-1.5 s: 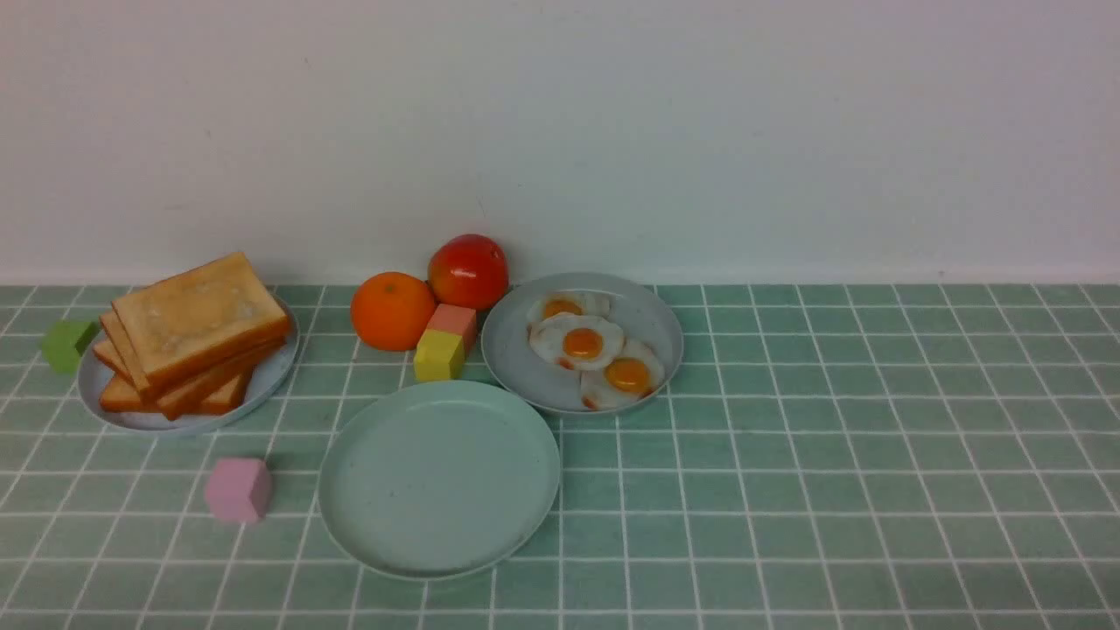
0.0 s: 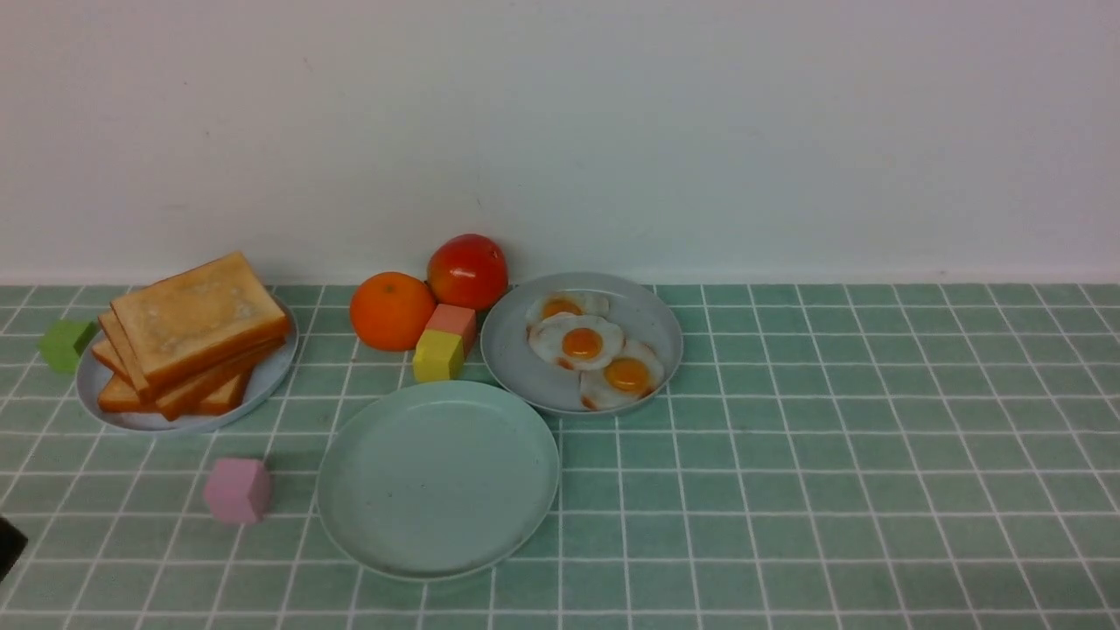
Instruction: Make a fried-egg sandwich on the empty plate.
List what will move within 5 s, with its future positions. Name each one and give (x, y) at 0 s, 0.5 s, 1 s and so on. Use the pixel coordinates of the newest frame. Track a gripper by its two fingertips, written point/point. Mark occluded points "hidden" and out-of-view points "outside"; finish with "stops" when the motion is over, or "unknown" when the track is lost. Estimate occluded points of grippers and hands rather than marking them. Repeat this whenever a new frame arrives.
toast slice: (199, 320) (199, 320) (199, 320) (199, 320) (199, 320) (199, 320) (192, 311) (262, 349) (425, 456) (437, 472) (443, 485)
robot's left gripper: outside (188, 511)/(188, 511) (241, 464)/(241, 464) (210, 317)/(210, 317) (191, 305)/(227, 346) (211, 316)/(241, 352) (214, 320)/(229, 338) (262, 281)/(276, 292) (459, 446)/(470, 460) (464, 461)/(490, 495) (388, 303)/(393, 305)
robot's right gripper: outside outside outside outside outside (1115, 416)/(1118, 413) (1109, 419)/(1114, 414) (1109, 435)/(1115, 428) (1108, 429)/(1116, 421) (1094, 429)/(1108, 414) (831, 326)/(866, 315)

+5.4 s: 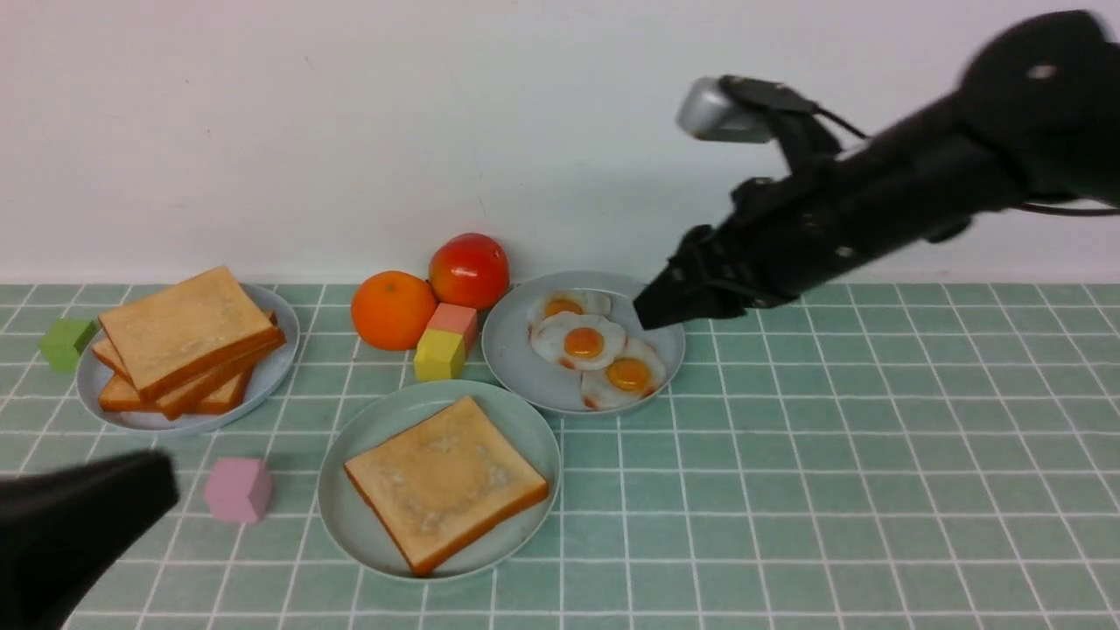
fried egg: (577, 341) (577, 341) (577, 341) (577, 341) (577, 341) (577, 341) (580, 334) (585, 321) (593, 297) (505, 383) (440, 456)
robot's left gripper: (167, 474)/(167, 474) (96, 521)/(97, 521) (93, 522)/(93, 522) (93, 527)/(93, 527) (93, 526)/(93, 526) (93, 526)/(93, 526) (92, 526)/(92, 526) (89, 525)/(90, 525) (75, 550)/(76, 550) stops
robot's right gripper: (641, 313)/(666, 308) (595, 359)/(624, 349) (614, 314)/(646, 314) (593, 312)/(626, 316) (597, 319)/(630, 321) (589, 318)/(622, 322) (590, 330)/(614, 333) (600, 328)/(613, 329) (616, 239)/(621, 239) (477, 384)/(482, 386) (465, 415)/(472, 418)

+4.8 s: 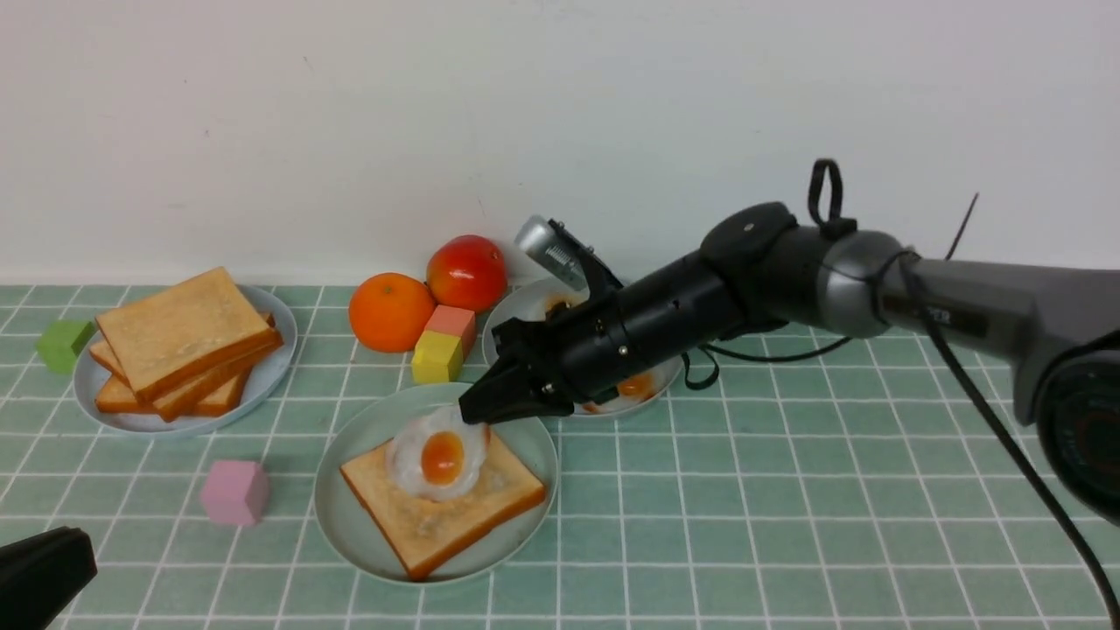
fried egg: (437, 453) (444, 461) (451, 470) (453, 472) (453, 472) (453, 472) (453, 472) (453, 472) hidden hidden hidden
toast slice: (189, 334) (189, 334) (189, 334) (189, 334) (189, 334) (190, 334) (193, 315) (226, 292) (351, 388) (440, 461) (437, 464)
robot's left gripper: (73, 551)/(76, 552) (73, 552)/(76, 554) (168, 573)/(169, 573) (244, 379)/(244, 379) (138, 340)/(155, 353) (147, 364)/(177, 396) (154, 381)/(154, 381) (216, 294)/(216, 294) (422, 500)/(422, 500) (422, 513)/(426, 518) (443, 483)/(473, 510)
robot's right gripper: (464, 412)/(469, 414) (478, 426)/(516, 433) (754, 285)/(755, 284) (993, 399)/(995, 398) (990, 464)/(992, 462) (929, 472)/(930, 470) (926, 503)/(928, 499) (938, 525)/(940, 520) (1048, 525)/(1050, 516) (1088, 590)/(1089, 579) (1093, 589)/(1095, 577)

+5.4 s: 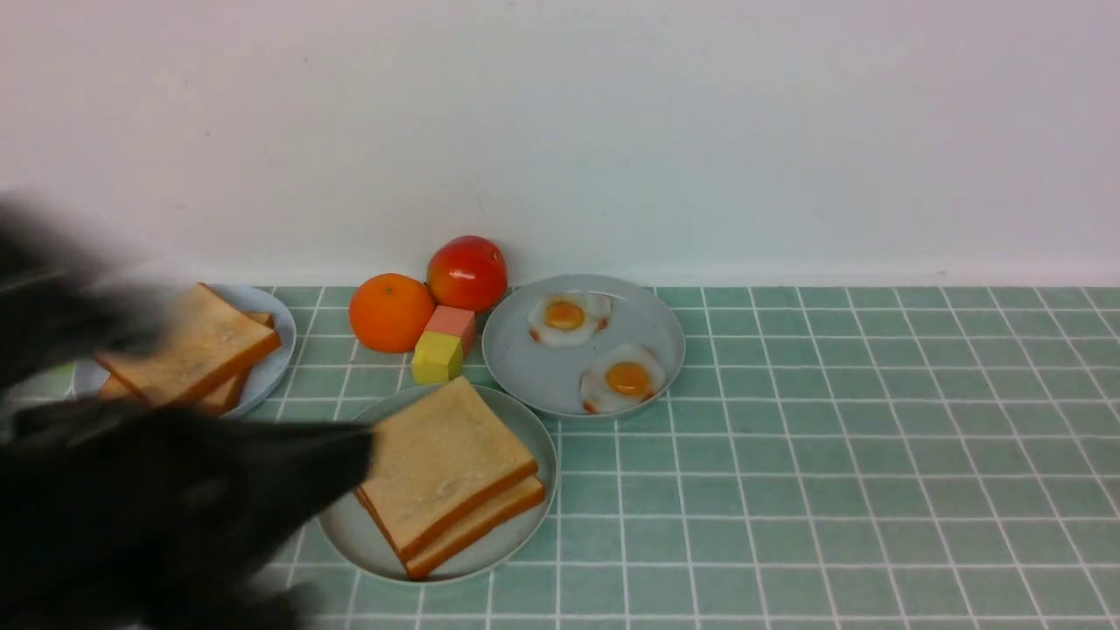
robot's left gripper: (364, 445)/(364, 445) outside outside outside outside outside outside (109, 588)/(109, 588) outside stops
robot's right gripper: outside outside (1118, 604)/outside outside outside outside stops

